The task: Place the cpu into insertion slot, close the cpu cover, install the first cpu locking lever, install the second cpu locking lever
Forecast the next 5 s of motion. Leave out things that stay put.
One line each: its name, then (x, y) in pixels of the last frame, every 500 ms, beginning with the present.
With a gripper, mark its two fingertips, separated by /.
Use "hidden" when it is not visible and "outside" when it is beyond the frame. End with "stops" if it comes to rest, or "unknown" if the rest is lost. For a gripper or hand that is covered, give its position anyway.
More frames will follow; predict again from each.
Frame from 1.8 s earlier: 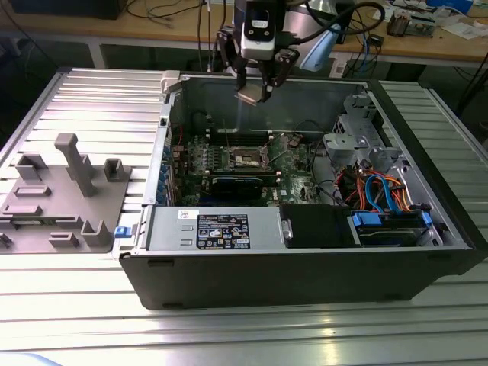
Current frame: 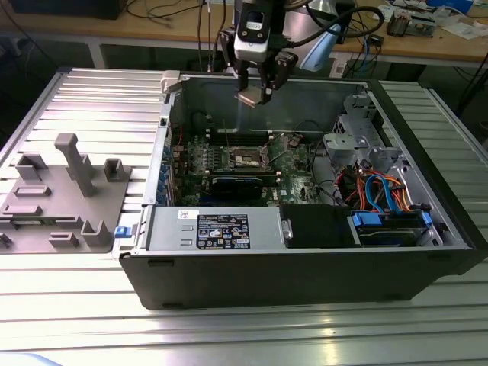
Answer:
silver square CPU: (252, 96) (252, 97) (252, 100) (252, 102) (252, 104) (252, 106) (252, 108) (252, 109) (252, 112) (252, 114) (252, 117)
gripper: (263, 101)/(244, 91) (263, 102)/(244, 92) (262, 105)/(244, 95) (262, 108)/(245, 96) (262, 110)/(246, 98) (261, 112)/(247, 99) (262, 115)/(248, 102) (261, 117)/(248, 104) (260, 119)/(248, 106) (259, 122)/(248, 108) (258, 124)/(249, 110)

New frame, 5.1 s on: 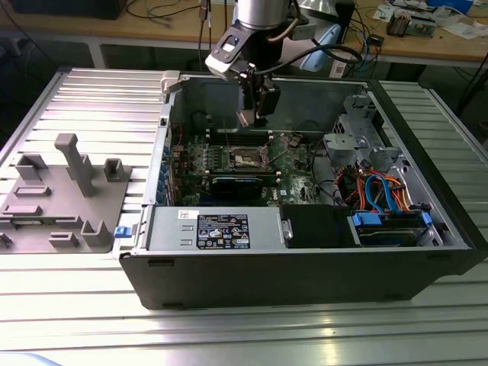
silver square CPU: (252, 117) (252, 119) (252, 120) (252, 122) (252, 123) (252, 124) (252, 124) (252, 124) (252, 126) (252, 128) (251, 131)
gripper: (258, 124)/(249, 111) (257, 126)/(250, 112) (256, 129)/(251, 115) (255, 131)/(251, 117) (254, 132)/(252, 118) (254, 132)/(252, 118) (254, 132)/(252, 118) (254, 132)/(252, 118) (254, 134)/(252, 120) (254, 136)/(252, 122) (254, 139)/(252, 125)

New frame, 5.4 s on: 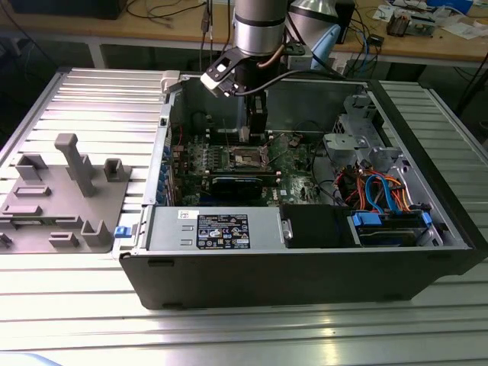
silver square CPU: (251, 133) (251, 133) (251, 134) (250, 136) (250, 138) (250, 141) (249, 143) stops
gripper: (254, 142)/(252, 128) (254, 142)/(252, 128) (254, 142)/(252, 128) (254, 142)/(252, 128) (253, 145)/(251, 131) (253, 149)/(251, 135) (253, 151)/(251, 137) stops

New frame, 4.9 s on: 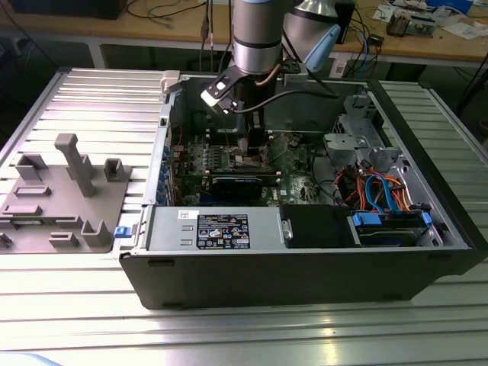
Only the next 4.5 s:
silver square CPU: (249, 146) (249, 147) (249, 148) (249, 148) (249, 150) (249, 152) (249, 154) stops

